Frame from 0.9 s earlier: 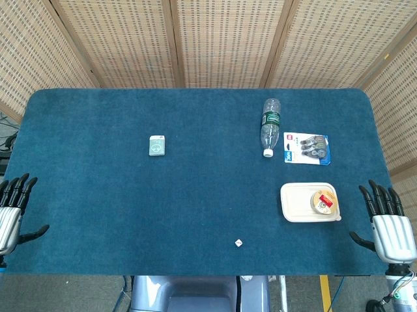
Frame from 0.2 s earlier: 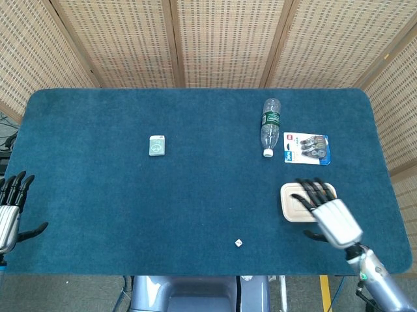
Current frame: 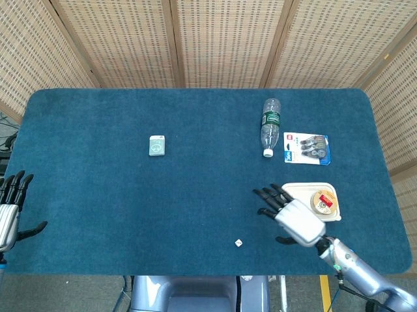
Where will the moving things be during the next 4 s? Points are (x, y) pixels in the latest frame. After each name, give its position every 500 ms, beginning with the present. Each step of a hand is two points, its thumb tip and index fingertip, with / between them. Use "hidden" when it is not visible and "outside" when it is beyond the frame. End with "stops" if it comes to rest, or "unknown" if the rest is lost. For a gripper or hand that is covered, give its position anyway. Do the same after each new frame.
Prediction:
small white die: (238, 243) (238, 243) (238, 243) (238, 243) (238, 242) (234, 232) (227, 207) (224, 185) hidden
right robot hand: (276, 239)/(258, 213) (242, 241)/(229, 227) (241, 244)/(230, 232) (239, 247)/(228, 236) (238, 246)/(230, 238) (235, 235)/(228, 228) (229, 210)/(221, 200) (235, 188)/(220, 161) (247, 187)/(227, 144)

